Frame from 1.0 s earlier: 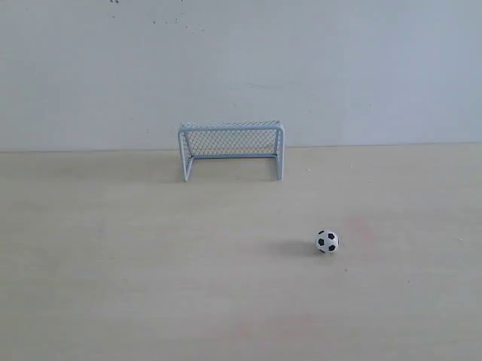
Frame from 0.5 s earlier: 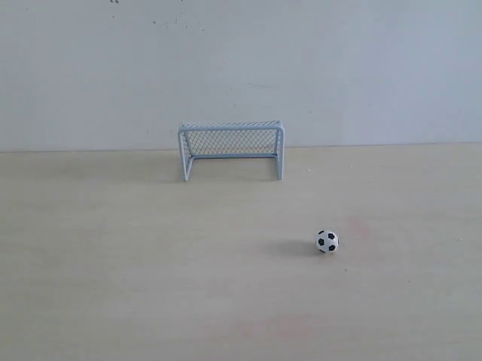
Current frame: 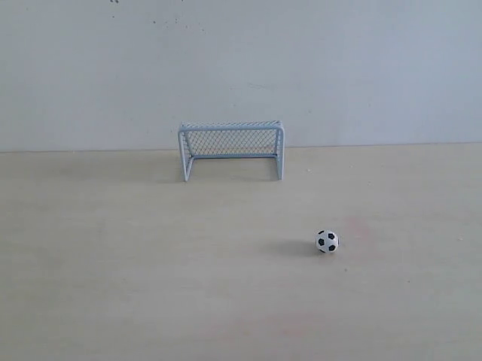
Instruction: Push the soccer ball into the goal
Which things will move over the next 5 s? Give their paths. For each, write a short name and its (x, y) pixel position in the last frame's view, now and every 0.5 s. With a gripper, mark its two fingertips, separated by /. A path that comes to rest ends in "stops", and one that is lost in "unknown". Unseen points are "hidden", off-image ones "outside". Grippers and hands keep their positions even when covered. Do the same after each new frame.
small black and white soccer ball: (327, 241) (327, 241) (327, 241) (327, 241) (327, 241) (327, 241) (327, 241) hidden hidden (93, 242) (37, 274)
robot's right gripper: outside outside outside (412, 193)/(412, 193) (362, 259)/(362, 259) (350, 258)/(350, 258) (349, 265)/(349, 265) (319, 246)/(319, 246) (300, 146)/(300, 146) (284, 260)/(284, 260) (276, 230)/(276, 230)

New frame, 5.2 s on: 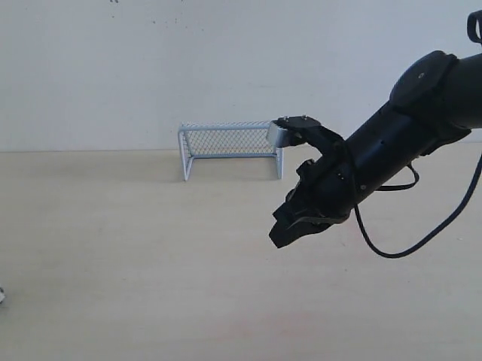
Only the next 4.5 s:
robot's right gripper: (273, 240)/(273, 240) (277, 242)/(277, 242) (365, 210)/(366, 210) outside outside outside outside outside stops

